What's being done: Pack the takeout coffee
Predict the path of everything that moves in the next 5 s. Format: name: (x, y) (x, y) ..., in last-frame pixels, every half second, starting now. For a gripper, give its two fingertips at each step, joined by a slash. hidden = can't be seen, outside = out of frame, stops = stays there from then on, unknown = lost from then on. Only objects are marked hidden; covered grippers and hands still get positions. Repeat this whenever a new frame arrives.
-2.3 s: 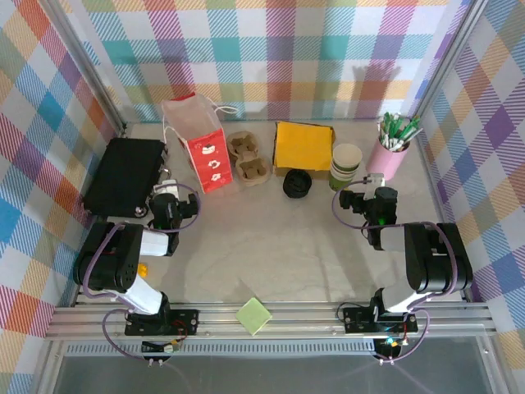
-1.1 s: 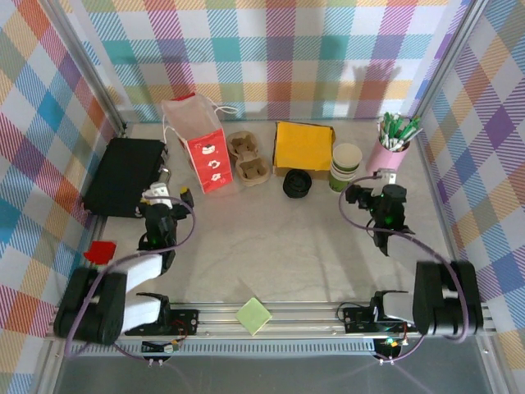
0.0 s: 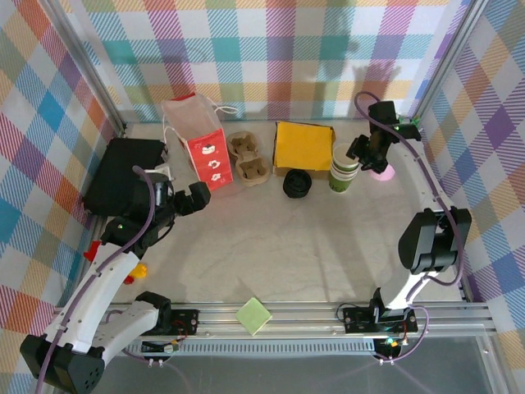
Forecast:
green paper cup: (346, 161) (347, 154) (349, 148) (314, 188) (280, 227) (278, 228) stops
robot's right gripper: (355, 156)/(371, 165) (356, 159)/(364, 164) (364, 144)/(365, 144) (332, 164)/(333, 165) (293, 219)/(294, 219) (283, 222)/(289, 222) (280, 184)/(297, 183) (286, 173)/(300, 173) (283, 180)/(296, 180) (287, 180)/(293, 180) (288, 179)/(291, 179)

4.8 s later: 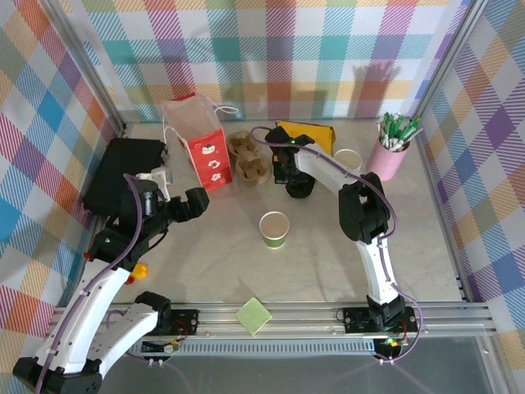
black cup lid: (300, 181) (294, 176) (288, 170) (273, 179) (275, 179) (270, 184) (267, 186) (264, 188) (268, 188) (281, 187) (278, 203)
robot's left gripper: (175, 199)/(203, 193) (177, 199)/(204, 193) (217, 195)/(240, 195) (258, 192)/(274, 196) (267, 188)/(273, 190) (261, 189)/(265, 190) (250, 195)/(253, 193) (253, 196)/(256, 193) (249, 198)/(254, 194) (215, 184)/(230, 180) (235, 205)/(249, 200)
robot's right gripper: (288, 181)/(291, 181) (290, 170)/(292, 170) (275, 167)/(276, 168) (262, 175)/(264, 177) (262, 176)/(266, 179) (283, 166)/(296, 166) (269, 213)/(277, 196) (260, 204)/(264, 192) (262, 208)/(262, 205) (279, 194)/(280, 192) (273, 210)/(274, 211)

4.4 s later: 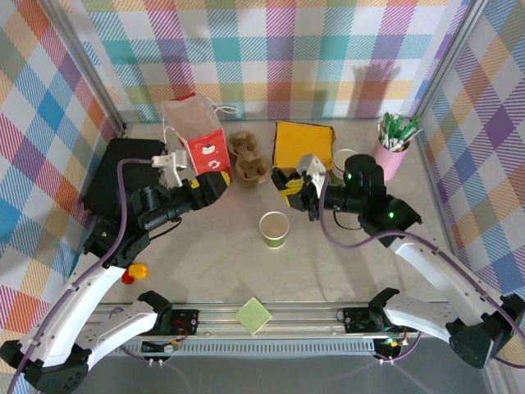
black cup lid: (281, 184) (279, 200) (276, 215) (276, 222) (280, 221) (281, 221) (276, 222) stops
robot's left gripper: (213, 181)/(228, 176) (232, 203)/(247, 199) (238, 205)/(252, 200) (238, 205)/(252, 200) (238, 205)/(252, 200) (238, 206)/(252, 201) (238, 207)/(252, 203) (238, 207)/(252, 203) (237, 207)/(251, 202) (240, 211)/(255, 207) (248, 219)/(266, 217)
robot's right gripper: (280, 194)/(282, 191) (274, 210)/(275, 210) (275, 209)/(276, 210) (278, 213)/(282, 217) (282, 214)/(289, 219) (283, 214)/(293, 219) (278, 215)/(289, 217) (279, 219)/(292, 220) (276, 222)/(291, 222) (272, 222)/(288, 221) (280, 215)/(296, 214)

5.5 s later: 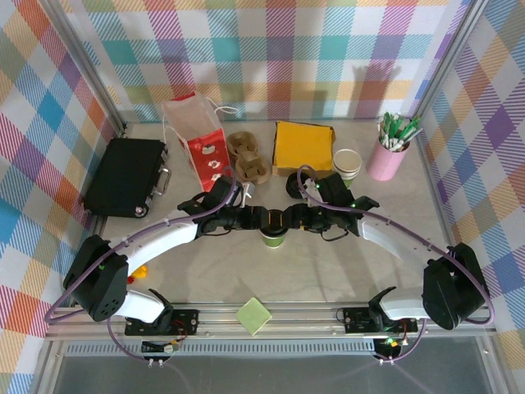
robot's left gripper: (253, 220)/(268, 219) (250, 220)/(266, 219) (247, 217)/(264, 216) (250, 221)/(265, 221) (254, 220)/(265, 220) (256, 221)/(265, 221) (257, 221)/(268, 221) (250, 215)/(265, 215) (198, 201)/(218, 197) (195, 206)/(215, 203) (195, 208)/(215, 205)
robot's right gripper: (281, 223)/(294, 225) (279, 219)/(290, 222) (279, 219)/(289, 222) (280, 222)/(292, 224) (282, 220)/(291, 221) (280, 221)/(289, 222) (280, 220)/(292, 221) (279, 215)/(296, 215) (260, 224)/(284, 215) stops

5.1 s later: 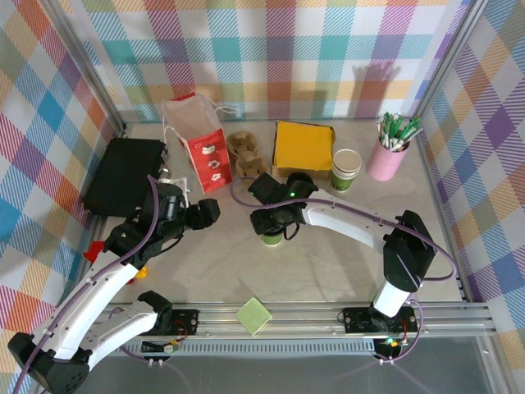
green paper cup: (272, 227) (271, 227) (270, 227) (270, 228) (271, 228) (288, 228) (306, 226) (315, 224) (338, 216) (366, 205) (375, 200)
black cup lid: (272, 222) (271, 222) (270, 222) (270, 223) (271, 223) (288, 223) (308, 221) (317, 219) (340, 211) (369, 199) (377, 193)
robot's left gripper: (195, 208)/(215, 205) (195, 210)/(216, 206) (196, 210)/(216, 207) (196, 210)/(217, 207) (195, 210)/(217, 207) (188, 192)/(212, 187) (180, 167)/(204, 158) (200, 164)/(220, 157) (205, 166)/(225, 158) stops
robot's right gripper: (260, 224)/(282, 216) (260, 225)/(282, 216) (259, 226)/(281, 216) (259, 228)/(280, 218) (260, 228)/(280, 218) (280, 223)/(301, 215) (298, 223)/(320, 216) (306, 222)/(329, 216) (331, 211)/(355, 209) (362, 194)/(386, 198) (368, 187)/(394, 193)

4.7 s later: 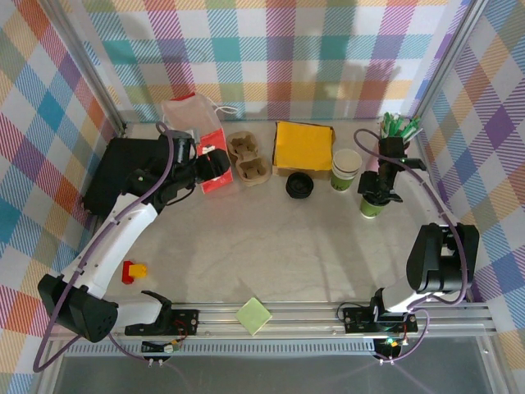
brown pulp cup carrier: (249, 158) (249, 158) (249, 158) (249, 158) (249, 157) (249, 156) (249, 155) (259, 157) (271, 159) (284, 161) (284, 176)
robot's left gripper: (205, 167)/(225, 160) (214, 170)/(234, 164) (242, 180)/(260, 177) (242, 178)/(257, 174) (238, 174)/(249, 171) (239, 174)/(248, 172) (244, 171)/(245, 171) (247, 162)/(247, 162) (251, 157)/(251, 157) (261, 165)/(261, 165) (256, 200)/(256, 200)
robot's right gripper: (367, 190)/(391, 195) (368, 183)/(395, 190) (370, 160)/(398, 169) (358, 170)/(381, 182) (354, 172)/(376, 184) (354, 172)/(376, 184) (354, 172)/(376, 184) (355, 170)/(376, 182) (352, 168)/(372, 179) (320, 174)/(339, 169) (279, 197)/(298, 181)

